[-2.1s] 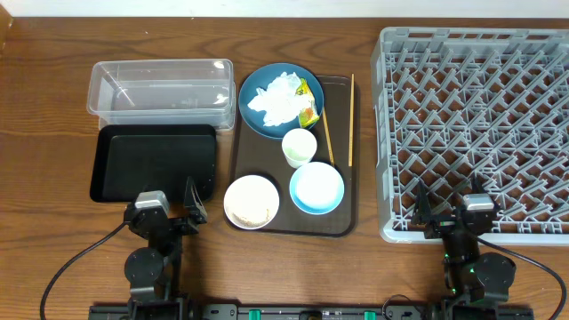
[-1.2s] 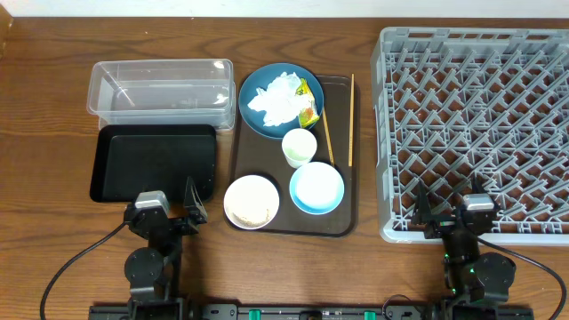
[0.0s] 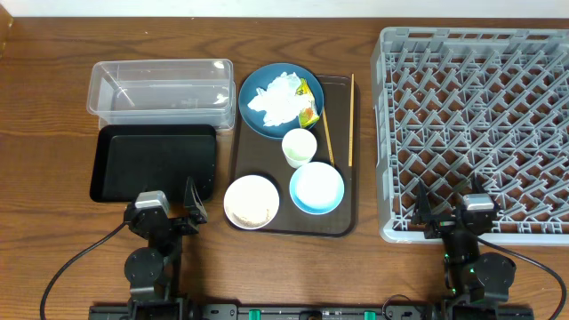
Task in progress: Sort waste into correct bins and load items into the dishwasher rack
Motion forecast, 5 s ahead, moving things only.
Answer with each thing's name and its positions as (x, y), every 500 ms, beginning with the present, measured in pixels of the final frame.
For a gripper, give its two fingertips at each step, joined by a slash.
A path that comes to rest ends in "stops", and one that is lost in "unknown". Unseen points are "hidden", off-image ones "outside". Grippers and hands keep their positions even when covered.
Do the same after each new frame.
crumpled white napkin: (280, 99) (280, 99) (280, 99) (280, 99) (280, 99) (280, 99) (280, 99) (278, 100) (254, 85) (192, 54) (180, 89)
robot's left gripper: (147, 186)/(189, 182) (151, 185)/(192, 182) (158, 170)/(202, 174) (163, 112)/(208, 117) (219, 56)/(261, 66) (264, 74)/(298, 85) (268, 94)/(301, 99) (280, 98)/(283, 99) (272, 77)/(272, 77) (177, 38)/(178, 37) (161, 74)/(192, 66)
robot's right gripper: (421, 182)/(470, 179) (418, 182)/(466, 177) (416, 180)/(468, 167) (423, 151)/(478, 136) (414, 126)/(461, 117) (406, 138)/(449, 130) stops

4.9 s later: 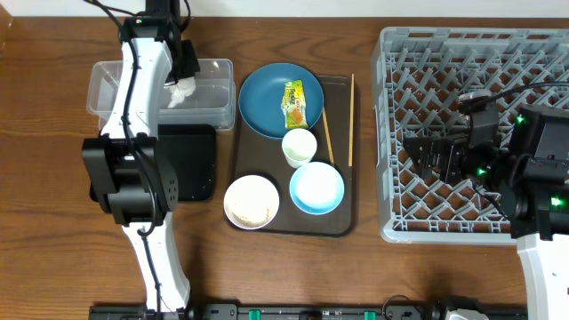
yellow snack wrapper: (294, 104) (294, 104) (294, 104) (294, 104) (294, 104) (293, 106) (285, 106) (264, 80) hidden hidden hidden
robot's left gripper: (169, 72)/(183, 68) (164, 66)/(200, 59) (248, 66)/(283, 71) (275, 88)/(306, 93) (281, 93)/(310, 98) (280, 94)/(306, 99) (278, 96)/(281, 97) (264, 61)/(264, 61) (181, 47)/(182, 46) (157, 68)/(187, 60) (152, 83)/(189, 75)

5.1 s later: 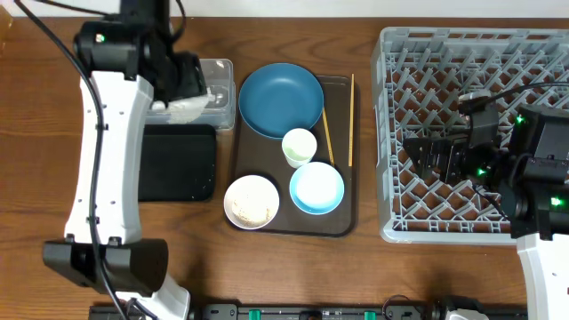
pale pink bowl: (252, 202) (252, 202) (252, 202) (252, 202) (252, 202) (250, 201) (248, 200) (232, 184) (215, 169) (199, 153) (174, 143)
leftover rice: (252, 204) (252, 204) (252, 204) (252, 204) (252, 204) (250, 203) (248, 202) (232, 186) (216, 171) (200, 156) (172, 166)
robot's left gripper: (160, 97)/(198, 90) (214, 154)/(249, 155) (246, 196)/(274, 205) (266, 208)/(288, 222) (272, 208)/(284, 215) (273, 211)/(280, 214) (273, 208)/(281, 212) (276, 210)/(277, 211) (276, 192)/(277, 192) (218, 139)/(219, 139) (159, 121)/(159, 121)

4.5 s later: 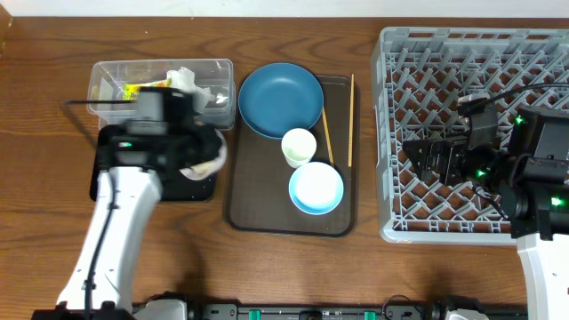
pale pink bowl: (199, 153) (174, 143) (159, 138) (161, 140) (164, 136) (190, 149) (236, 186) (255, 196) (260, 199) stops
leftover rice: (200, 156) (172, 166) (155, 171) stops
robot's left gripper: (218, 139)/(219, 139) (159, 121)/(159, 121) (148, 126)/(147, 125) (147, 125)/(146, 124) (152, 124)/(151, 124) (203, 126)/(203, 126) (269, 183)/(270, 183) (276, 195)/(286, 197) (275, 184)/(295, 188) (267, 141)/(294, 150) (277, 143)/(290, 148)

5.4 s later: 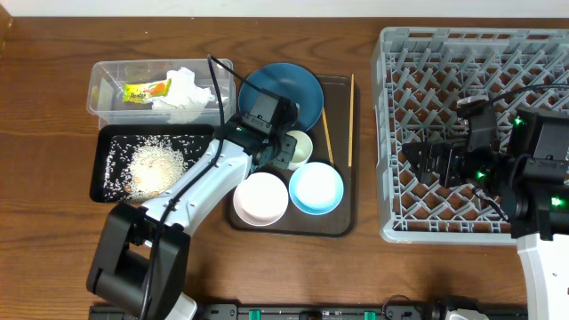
white cup: (296, 150) (296, 150) (295, 152) (290, 117) (302, 128) (302, 123) (302, 123) (301, 123) (339, 122) (387, 120) (436, 134)
robot's left gripper: (278, 141)/(290, 146) (279, 138)/(291, 143) (285, 141)/(287, 141) (275, 113)/(276, 113) (289, 128)/(289, 128) (290, 123)/(290, 123) (290, 124)/(290, 124) (289, 123)/(290, 124) (288, 119)/(289, 121) (257, 120)/(269, 120) (223, 126)/(250, 123)
robot's right gripper: (404, 147)/(446, 141) (404, 147)/(446, 141) (405, 147)/(447, 141) (393, 123)/(430, 109) (338, 136)/(343, 103) (317, 151)/(316, 120) (307, 146)/(307, 114) (307, 141)/(307, 116) (326, 124)/(331, 106) (390, 122)/(407, 126) (430, 141)/(459, 146)

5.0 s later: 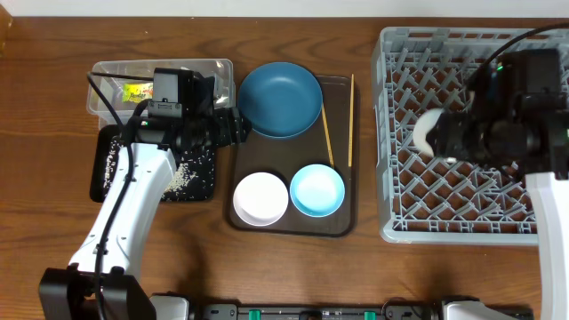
white cup: (436, 134) (428, 167) (421, 173) (410, 180) (408, 181) (407, 181) hidden hidden hidden (407, 181) (407, 181)
dark blue plate: (281, 100) (281, 100) (281, 100) (281, 100) (281, 100) (281, 100) (281, 100) (283, 103) (284, 106) (326, 67) (437, 31)
robot's left gripper: (223, 126)/(250, 123) (215, 130)/(246, 125) (214, 130)/(246, 126) (214, 131)/(246, 126) (212, 131)/(247, 126) (188, 130)/(224, 123) (161, 138)/(198, 126) (148, 136)/(186, 123) stops
robot's right gripper: (430, 141)/(459, 146) (417, 164)/(445, 167) (410, 170)/(436, 172) (399, 178)/(440, 180) (391, 121)/(435, 120) (311, 118)/(342, 112) (311, 120)/(332, 123) (316, 119)/(326, 121) (324, 115)/(324, 115) (372, 43)/(372, 43) (556, 34)/(556, 34)

